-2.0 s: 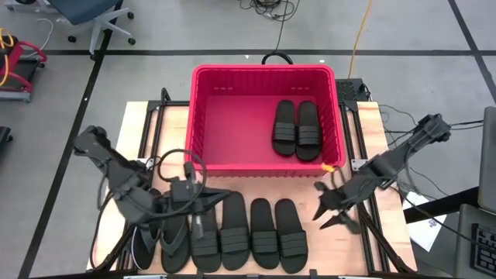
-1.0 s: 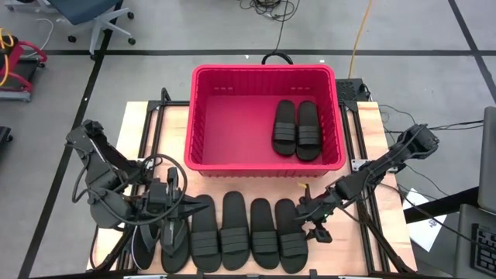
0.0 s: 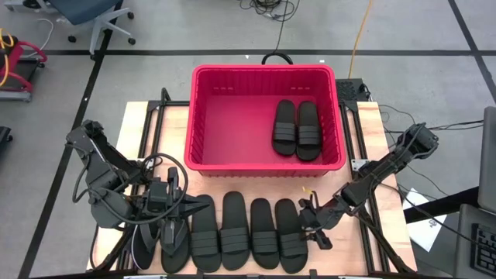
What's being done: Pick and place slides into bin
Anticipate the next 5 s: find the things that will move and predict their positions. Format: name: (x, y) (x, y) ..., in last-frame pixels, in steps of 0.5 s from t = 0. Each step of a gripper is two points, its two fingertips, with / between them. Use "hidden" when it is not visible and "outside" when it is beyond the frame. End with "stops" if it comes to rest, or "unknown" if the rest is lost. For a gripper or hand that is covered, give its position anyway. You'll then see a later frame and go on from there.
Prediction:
black slide sandal: (291, 236) (292, 238) (296, 239) (314, 229) (323, 171) (322, 134) (299, 128) (277, 123) (259, 118) (260, 122) (261, 124)
robot's left gripper: (210, 205)/(210, 205) (210, 205)/(210, 205) (210, 205)/(210, 205) (208, 219)/(208, 219) (213, 206)/(213, 206) (217, 195)/(217, 196) (206, 178)/(206, 178) (193, 161)/(193, 161) (192, 144)/(192, 144) (193, 141)/(193, 142) (192, 140)/(192, 142)
robot's right gripper: (299, 241)/(295, 230) (299, 252)/(295, 242) (300, 251)/(300, 251) (322, 254)/(322, 254) (329, 185)/(329, 184) (322, 147)/(322, 146) (279, 132)/(279, 132) (261, 127)/(261, 127) (260, 129)/(259, 129) (260, 132)/(260, 132) (263, 133)/(262, 132)

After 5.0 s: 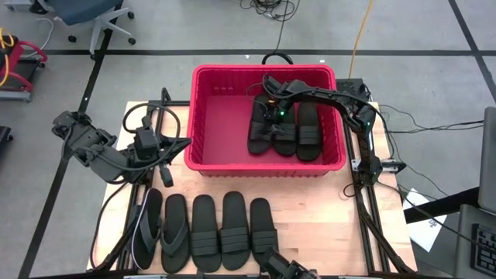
robot's left gripper: (192, 140)/(192, 142) (192, 140)/(192, 142) (193, 143)/(193, 145) (192, 147)/(192, 148) (193, 155)/(193, 157) (220, 182)/(220, 183) (264, 219)/(264, 219) (263, 233)/(263, 238) (262, 229)/(262, 242) (266, 233)/(266, 246) (266, 243)/(265, 247)
robot's right gripper: (263, 133)/(262, 132) (263, 134)/(262, 129) (264, 127)/(263, 119) (267, 118)/(267, 117) (278, 169)/(278, 169) (305, 168)/(305, 168) (326, 181)/(326, 181) stops

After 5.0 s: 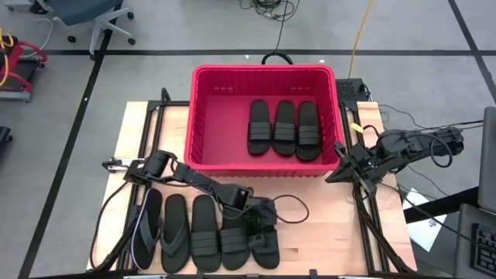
black slide sandal: (264, 234) (259, 238) (236, 169) (220, 152) (204, 113) (223, 109) (232, 122) (236, 127) stops
robot's left gripper: (266, 243)/(265, 247) (258, 254)/(258, 254) (241, 177)/(241, 177) (222, 164)/(222, 164) (206, 131)/(206, 131) (225, 127)/(225, 127) (231, 137)/(231, 137) (236, 135)/(236, 135) (236, 130)/(235, 132) stops
robot's right gripper: (327, 181)/(327, 181) (327, 182)/(327, 182) (327, 183)/(327, 183) (324, 167)/(324, 167) (320, 133)/(320, 133) stops

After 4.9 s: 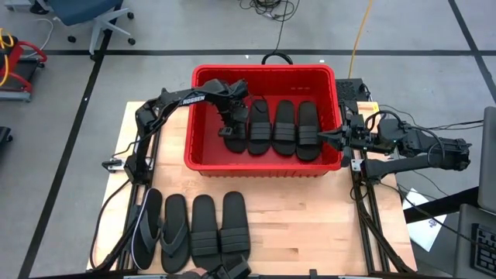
robot's left gripper: (237, 130)/(236, 133) (239, 127)/(238, 134) (238, 126)/(235, 140) (235, 104)/(235, 119) (209, 103)/(209, 104) (193, 127)/(193, 127) (202, 133)/(202, 133) (208, 130)/(208, 130) (208, 147)/(208, 147) (203, 179)/(203, 180) (203, 179)/(203, 179)
robot's right gripper: (317, 135)/(317, 135) (317, 136)/(317, 136) (317, 136)/(317, 136) (317, 136)/(317, 136) (316, 138)/(316, 138) (306, 155)/(306, 155) (321, 161)/(321, 161) (328, 195)/(328, 195) (302, 211)/(302, 211) (252, 228)/(252, 225) (245, 236)/(240, 224)

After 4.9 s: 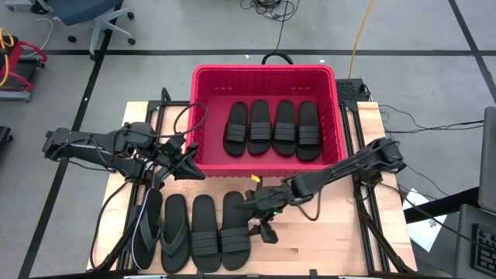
black slide sandal: (235, 231) (235, 231) (235, 231) (240, 231) (254, 221) (294, 174) (314, 138) (312, 133) (311, 127) (310, 122) (311, 121)
robot's left gripper: (203, 179)/(203, 179) (204, 177)/(204, 177) (204, 177)/(204, 178) (205, 177)/(204, 177) (204, 177)/(204, 177) (210, 167)/(210, 167) (212, 160)/(212, 161) (214, 150)/(214, 150) (214, 138)/(214, 138) (214, 132)/(214, 132) (214, 131)/(214, 131)
robot's right gripper: (246, 236)/(242, 225) (241, 238)/(238, 226) (240, 242)/(238, 230) (241, 240)/(241, 239) (254, 239)/(254, 239) (306, 181)/(306, 180) (311, 142)/(311, 142) (307, 118)/(307, 118) (318, 136)/(318, 135) (313, 129)/(313, 129) (315, 128)/(315, 126)

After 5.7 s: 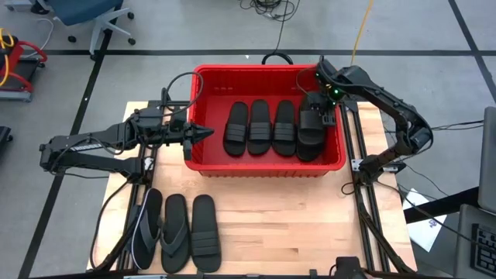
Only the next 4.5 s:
robot's left gripper: (214, 131)/(214, 132) (214, 131)/(214, 132) (214, 132)/(214, 132) (206, 166)/(206, 166) (209, 200)/(209, 200) (209, 226)/(209, 231) (198, 230)/(196, 244) (205, 239)/(203, 252) (205, 251)/(205, 252) (201, 251)/(201, 251)
robot's right gripper: (317, 118)/(317, 110) (303, 96)/(304, 93) (302, 129)/(302, 129) (309, 152)/(309, 152) (335, 158)/(335, 158) (342, 169)/(342, 169) (339, 164)/(339, 164) (335, 163)/(335, 163) (335, 164)/(335, 164) (338, 168)/(338, 168)

